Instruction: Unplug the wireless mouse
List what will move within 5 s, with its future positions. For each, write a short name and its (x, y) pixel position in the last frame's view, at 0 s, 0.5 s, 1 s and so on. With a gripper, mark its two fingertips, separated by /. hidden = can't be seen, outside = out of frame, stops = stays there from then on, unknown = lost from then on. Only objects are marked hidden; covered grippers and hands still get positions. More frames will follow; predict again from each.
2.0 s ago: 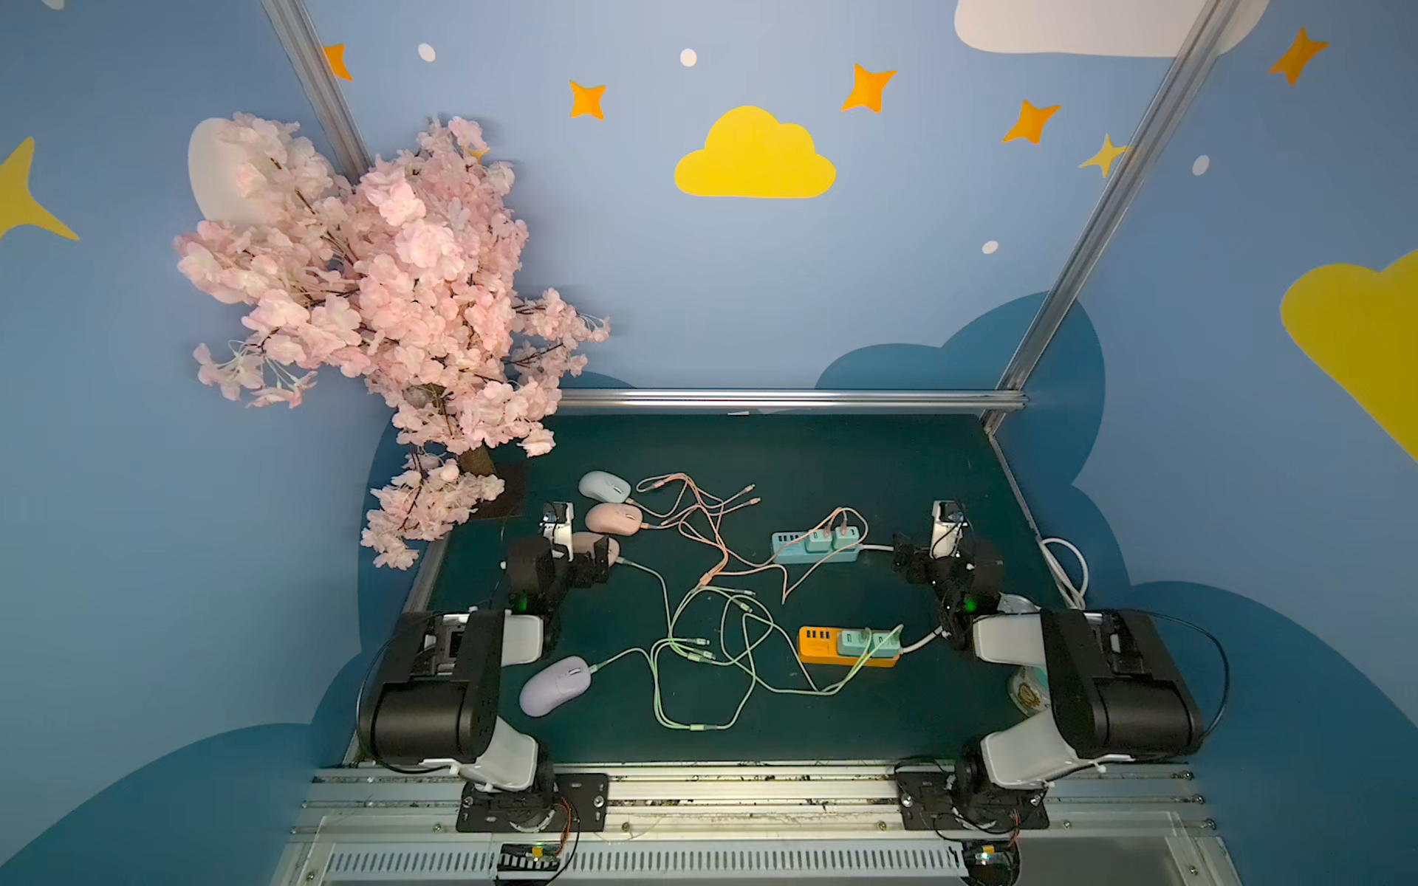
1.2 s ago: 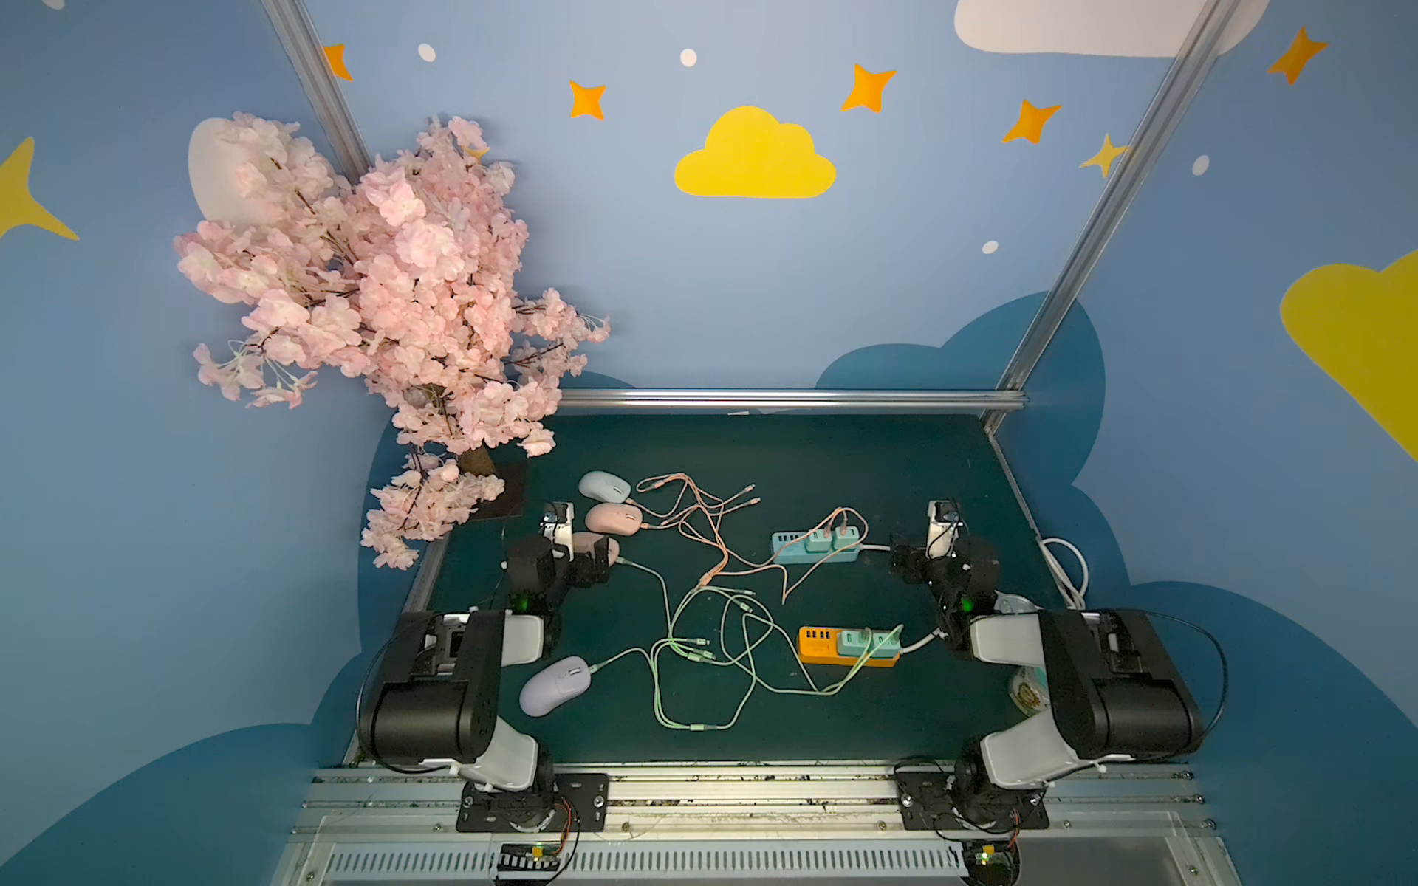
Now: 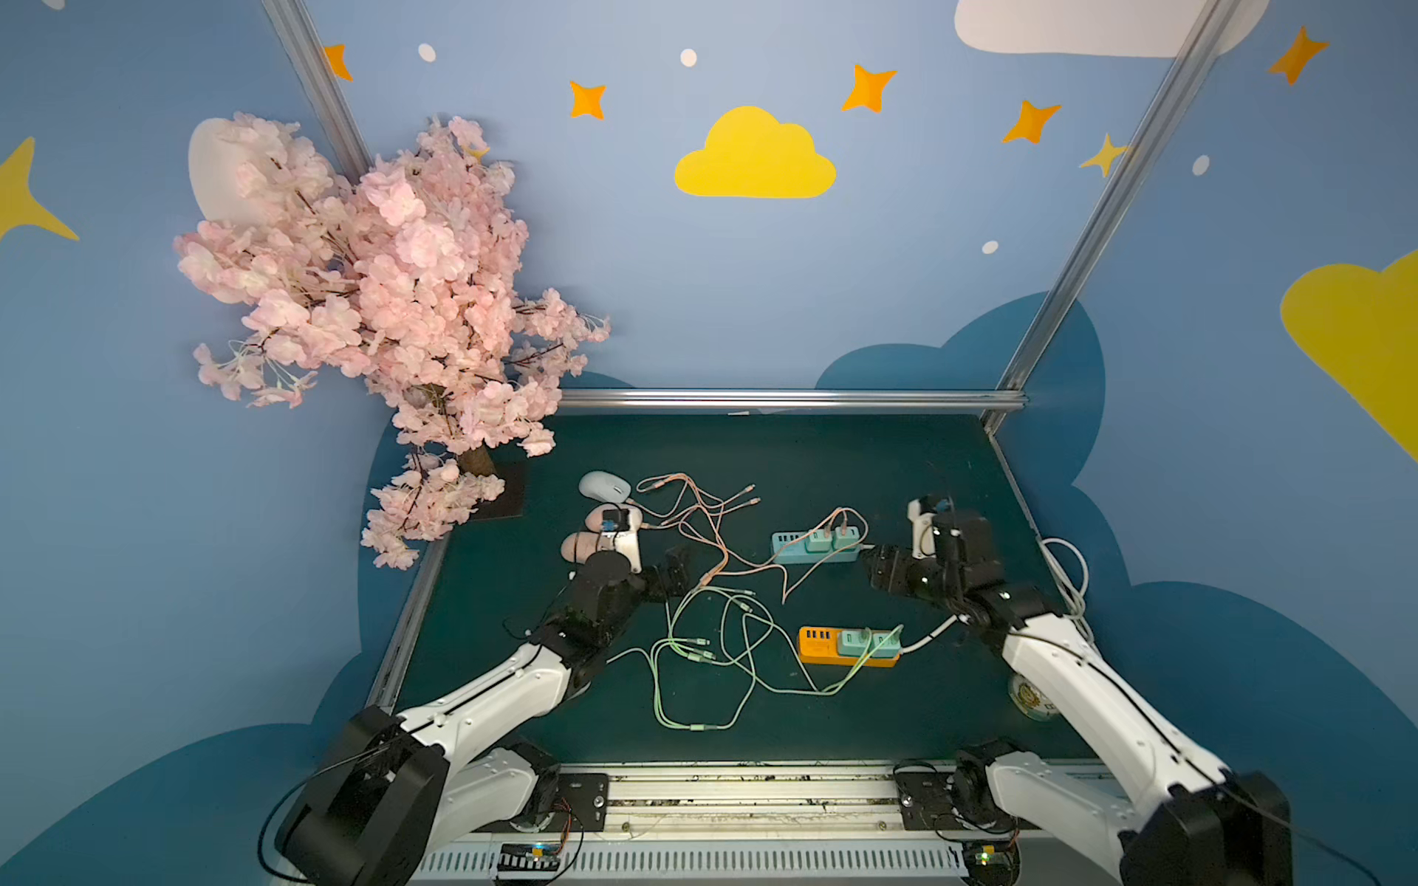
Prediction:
orange power strip: (849, 647) (849, 647) (849, 647) (849, 647) (849, 647) (849, 647) (851, 647) (854, 646) (848, 624) (841, 603) (835, 605)
teal USB charger: (855, 642) (855, 642) (855, 642) (855, 642) (855, 642) (855, 642) (855, 642) (858, 642) (847, 619) (839, 596) (837, 600)
teal USB charger: (884, 642) (884, 642) (884, 642) (884, 642) (884, 642) (884, 642) (884, 642) (887, 642) (876, 619) (868, 599) (866, 602)
left gripper: (687, 563)/(682, 587) (713, 583)/(707, 611) (800, 614)/(784, 642) (809, 623)/(794, 649) (815, 627)/(798, 649) (818, 627)/(800, 649) (820, 627)/(802, 649) (821, 626)/(801, 651) (799, 621)/(781, 648) (795, 610)/(777, 637) (807, 602)/(789, 629)
right gripper: (871, 556)/(873, 585) (846, 574)/(853, 605) (851, 611)/(860, 642) (840, 610)/(847, 636) (844, 616)/(851, 640) (840, 622)/(849, 647) (840, 625)/(849, 649) (845, 622)/(852, 646) (834, 604)/(841, 626) (826, 583)/(833, 605) (824, 587)/(831, 609)

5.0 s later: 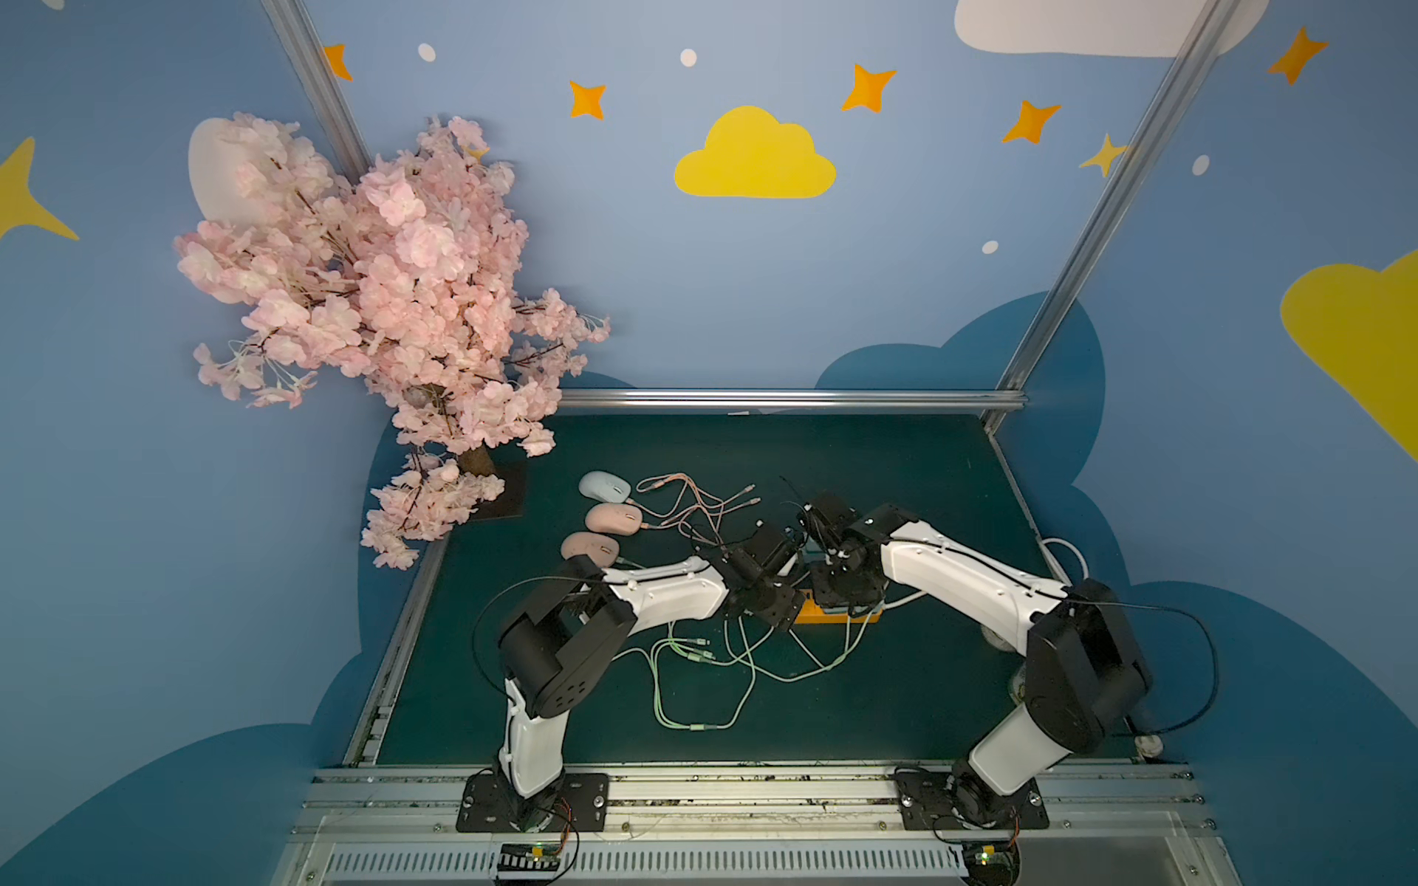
teal USB charger: (837, 600) (837, 600) (842, 592) (836, 591) (854, 627) (838, 639) (826, 645) stops
left gripper: (806, 602)/(789, 629) (811, 596)/(798, 625) (813, 596)/(798, 625) (797, 606)/(779, 637) (793, 599)/(776, 632) (793, 598)/(774, 630) (781, 591)/(766, 622) (737, 577)/(730, 610) (655, 572)/(665, 599) (593, 590)/(611, 623) (596, 601)/(607, 639)
right gripper: (824, 587)/(831, 609) (824, 587)/(831, 609) (833, 579)/(837, 601) (835, 580)/(840, 604) (854, 616)/(858, 640) (842, 613)/(850, 638) (816, 604)/(830, 634) (760, 622)/(780, 651) (687, 643)/(707, 670) (643, 642)/(659, 663) (644, 651)/(659, 670)

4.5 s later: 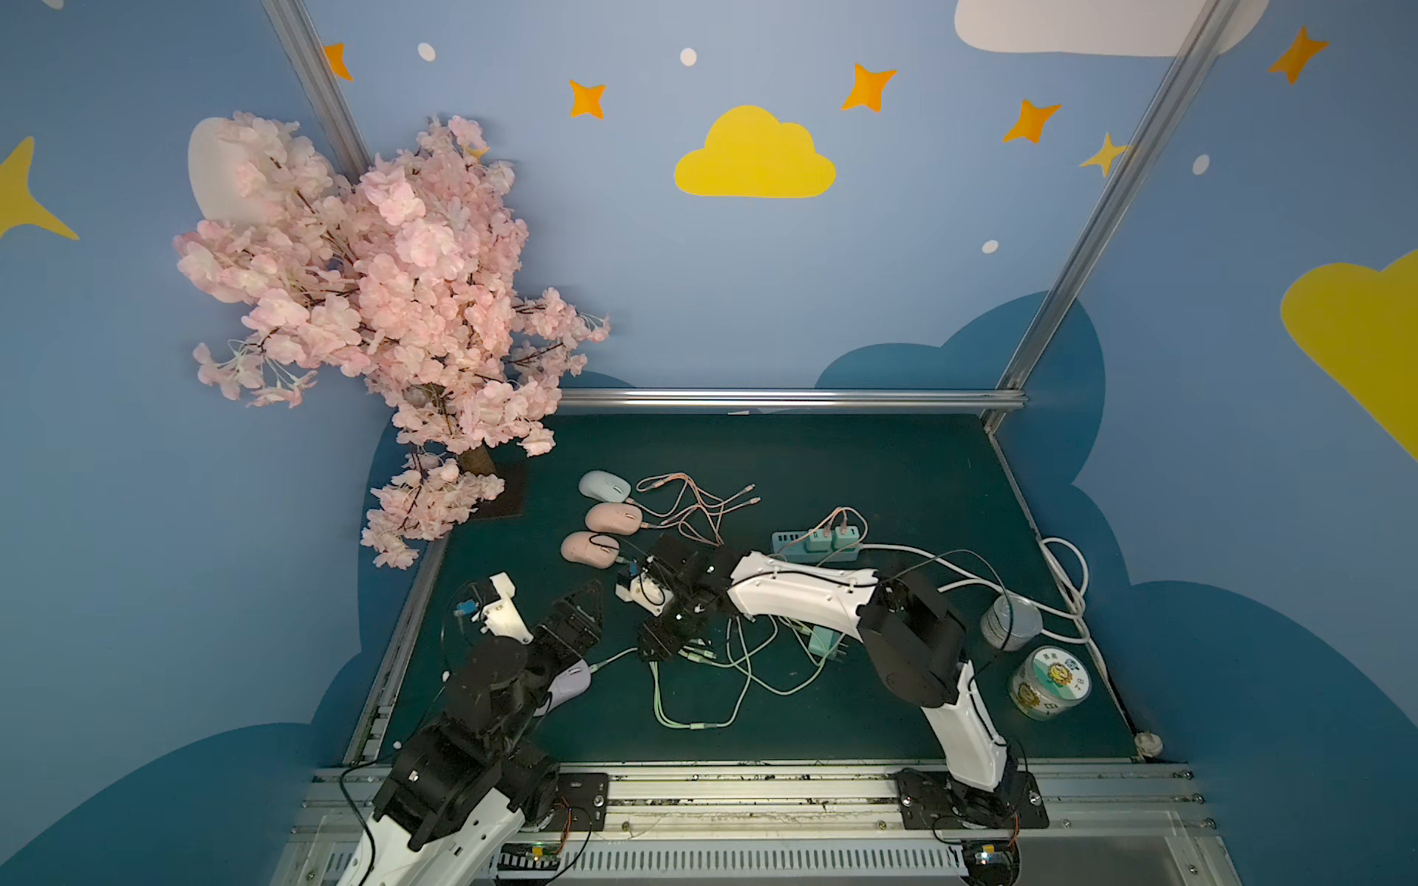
lavender wireless mouse: (556, 684) (558, 686) (560, 688) (595, 674) (659, 648) (692, 640) (709, 633) (711, 645) (702, 651) stops
light green charging cable: (713, 667) (715, 673) (717, 679) (731, 675) (753, 660) (762, 652) (762, 649) (762, 649) (756, 645) (750, 641) (747, 633)
left gripper: (589, 591)/(607, 625) (596, 602)/(607, 639) (603, 612)/(607, 654) (630, 621)/(629, 662) (675, 629)/(666, 668) (700, 645)/(679, 683) (707, 669)/(682, 700) (718, 682)/(687, 707) stops
right gripper: (640, 642)/(656, 662) (645, 652)/(659, 670) (649, 662)/(663, 678) (680, 650)/(692, 663) (730, 619)/(739, 628) (741, 610)/(750, 619) (733, 607)/(742, 616) (722, 622)/(731, 627) (712, 607)/(720, 614) (702, 592)/(709, 601) (694, 583)/(700, 591)

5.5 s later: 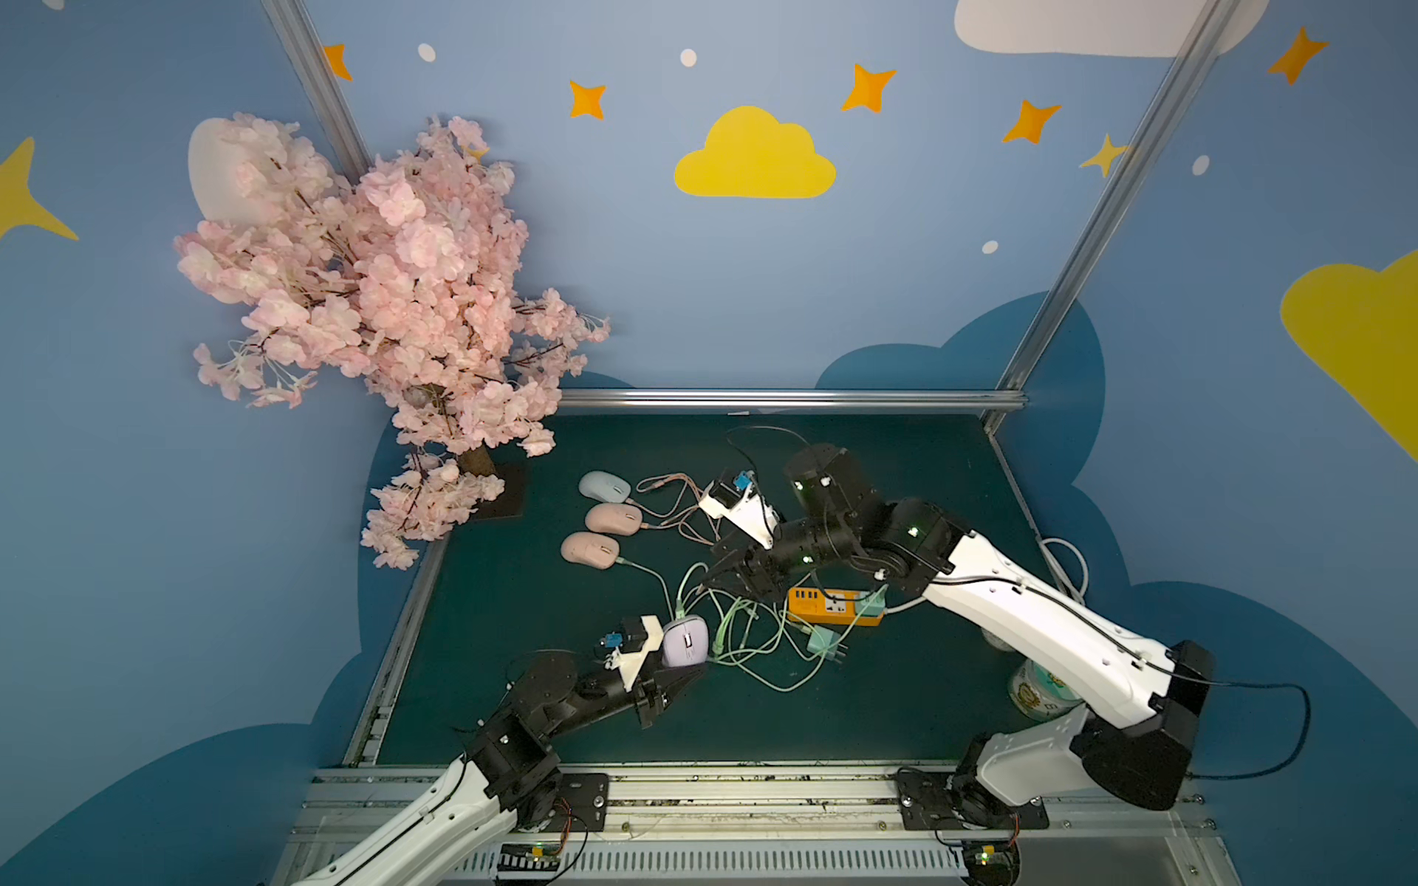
lavender wireless mouse: (685, 642) (671, 627) (668, 625) (665, 623) (662, 622) (663, 620) stops
left gripper: (707, 664)/(676, 676) (694, 645)/(660, 645) (689, 641)/(656, 638) (685, 638)/(652, 631) (682, 635)/(649, 626) (683, 632)/(650, 622) stops
right gripper: (702, 578)/(709, 587) (682, 587)/(694, 596) (674, 584)/(689, 598) (665, 582)/(685, 601) (659, 581)/(682, 602) (659, 581)/(679, 599) (662, 576)/(676, 589) (667, 574)/(678, 587) (663, 565)/(680, 580) (677, 562)/(692, 575) (694, 556)/(707, 567)

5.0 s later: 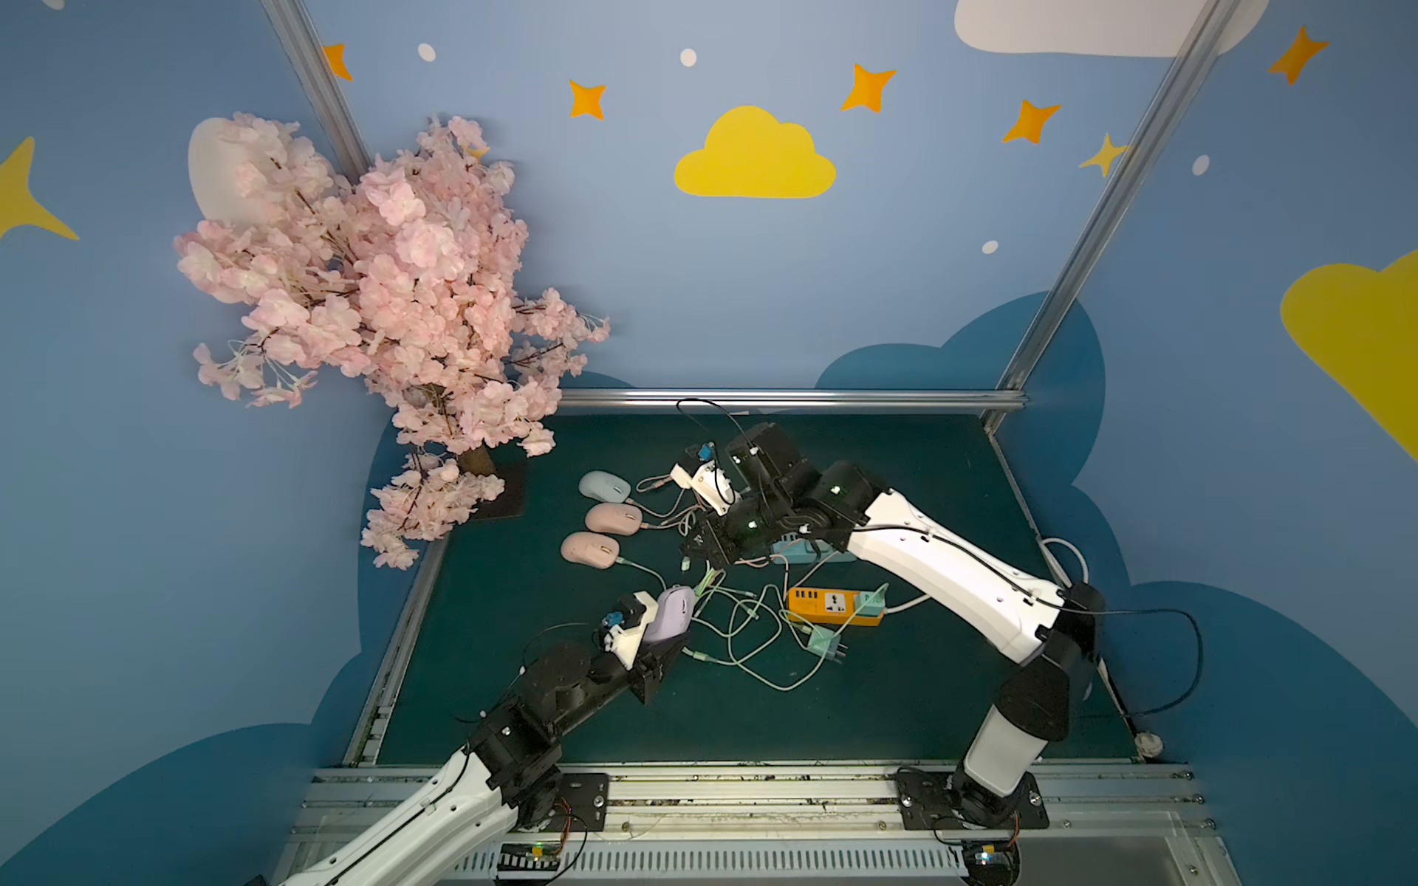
lavender wireless mouse: (671, 614) (655, 615) (609, 623) (586, 634) (596, 646) (596, 651) (596, 651) (596, 651) (589, 658) (580, 666) (571, 674)
light green charging cable: (740, 620) (753, 618) (751, 630) (749, 631) (749, 631) (744, 635) (731, 644) stops
left gripper: (689, 627)/(656, 614) (674, 624)/(640, 618) (631, 619)/(593, 633) (605, 623)/(569, 642) (612, 633)/(583, 656) (609, 635)/(582, 660) (607, 632)/(579, 658) (614, 606)/(587, 627) (626, 596)/(602, 617) (639, 593)/(619, 617) (651, 590)/(635, 616)
right gripper: (694, 556)/(707, 567) (723, 552)/(739, 565) (711, 589)/(727, 602) (705, 589)/(722, 602) (706, 590)/(724, 603) (697, 603)/(717, 615) (668, 631)/(691, 642) (697, 645)/(722, 658) (743, 624)/(762, 641) (786, 596)/(797, 618) (829, 568)/(833, 594)

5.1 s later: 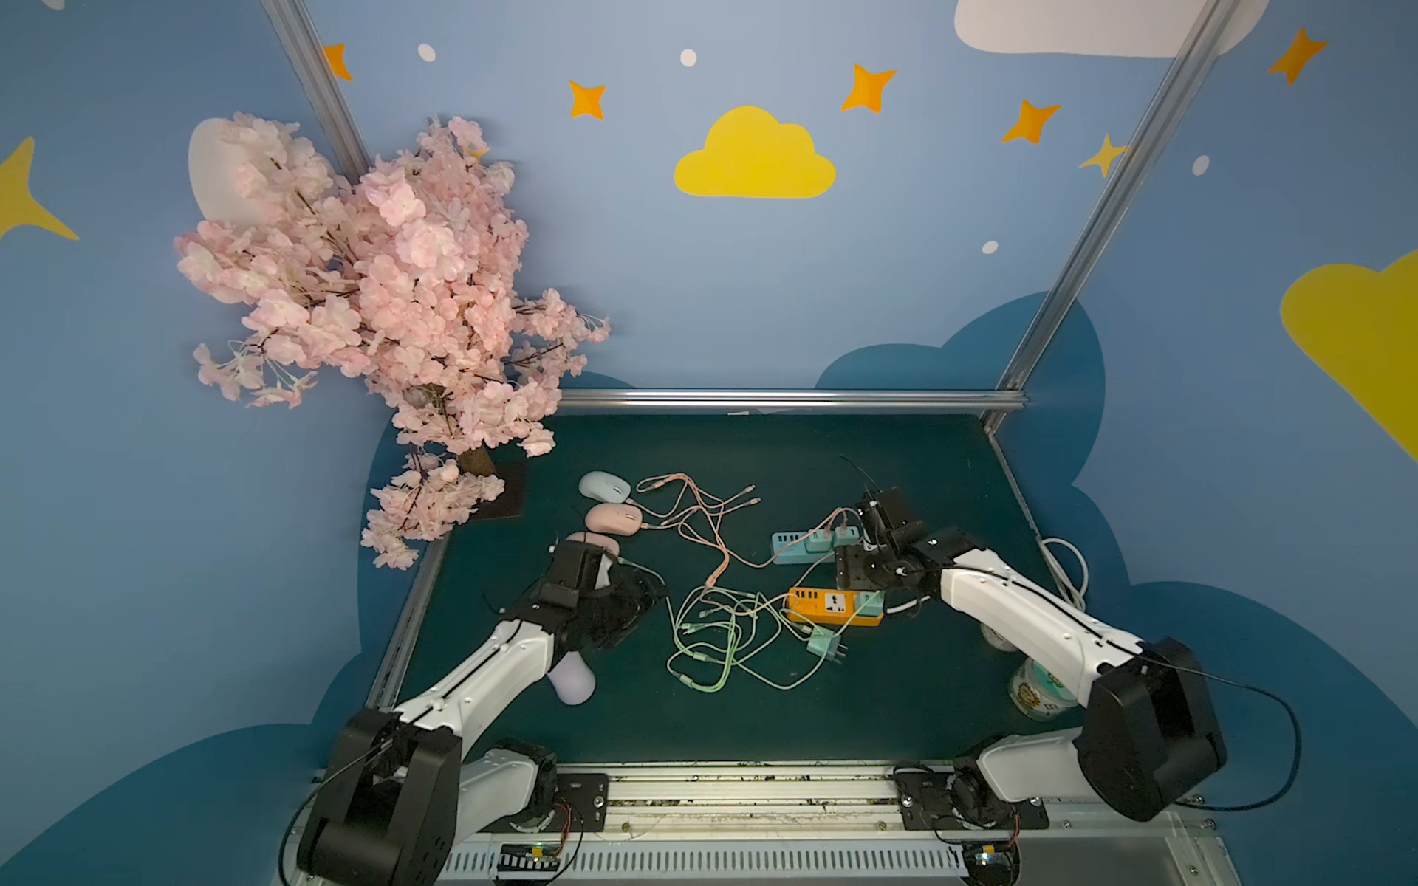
left gripper: (654, 589)/(638, 616) (718, 573)/(703, 597) (782, 558)/(768, 578) (831, 547)/(818, 565) (823, 557)/(808, 576) (818, 563)/(802, 584) (816, 569)/(800, 591) (816, 577)/(801, 600) (817, 586)/(802, 608) stops
right gripper: (837, 563)/(840, 589) (845, 571)/(849, 597) (853, 578)/(859, 605) (860, 585)/(866, 611) stops

